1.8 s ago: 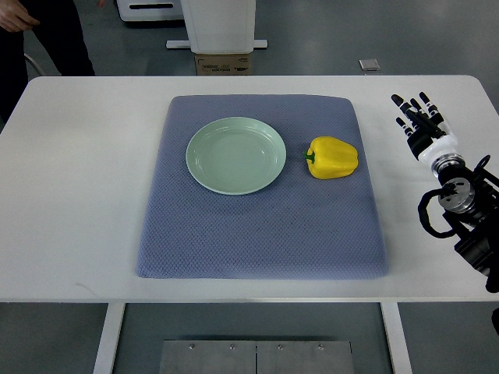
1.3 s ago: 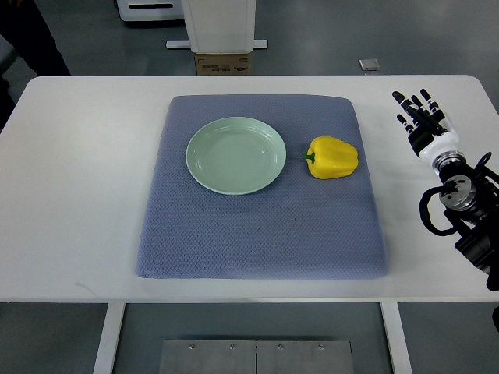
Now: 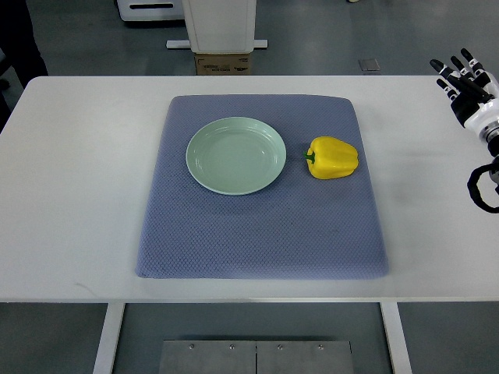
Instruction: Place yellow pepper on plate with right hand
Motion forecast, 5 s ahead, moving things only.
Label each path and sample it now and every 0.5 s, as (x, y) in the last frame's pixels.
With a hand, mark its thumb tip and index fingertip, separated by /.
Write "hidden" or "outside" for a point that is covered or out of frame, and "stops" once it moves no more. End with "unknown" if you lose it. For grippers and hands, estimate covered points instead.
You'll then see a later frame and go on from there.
black and white robot hand: (432, 62)/(463, 50) (385, 55)/(406, 5) (353, 108)/(343, 41) (362, 145)/(340, 82) (360, 169)/(334, 110) (351, 180)/(325, 122) (344, 184)/(319, 127) (337, 185)/(313, 129) (331, 185)/(307, 130) (329, 184)/(307, 133) (327, 184)/(306, 135)

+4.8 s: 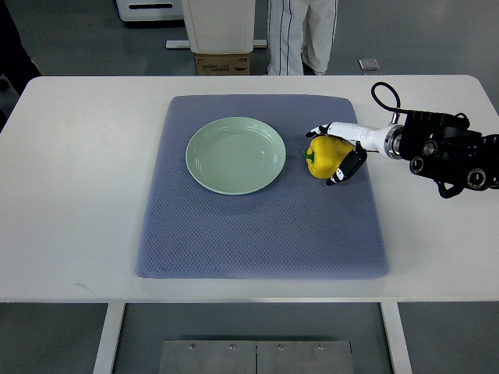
black and white robot hand: (327, 184)/(306, 135) (326, 184)/(306, 136) (327, 182)/(306, 136) (326, 185)/(306, 141) (325, 182)/(308, 141) (323, 180)/(310, 139) (323, 179)/(310, 140) (321, 181)/(310, 141) (318, 181)/(311, 141) (318, 180)/(311, 139) (318, 175)/(311, 135)

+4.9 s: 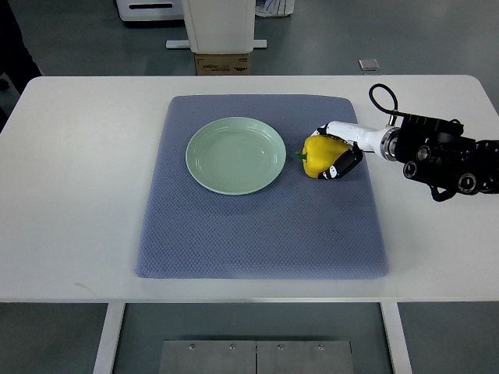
yellow bell pepper: (326, 157) (326, 149) (326, 140) (325, 130) (323, 122) (316, 116) (304, 115) (292, 115) (277, 119) (262, 126) (268, 139)
black and white robot hand: (318, 177)/(311, 136) (319, 169)/(312, 128) (319, 160)/(311, 119) (318, 151)/(310, 109) (315, 144)/(307, 100) (309, 138)/(300, 94) (297, 136)/(288, 92) (286, 137)/(276, 92) (271, 141)/(260, 96) (257, 147)/(246, 102) (261, 160)/(254, 117)

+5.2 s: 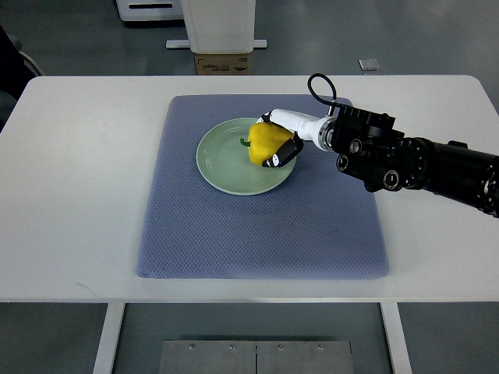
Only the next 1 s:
black and white robot hand: (263, 164)/(257, 123) (255, 148)/(242, 82) (309, 98)/(330, 47)

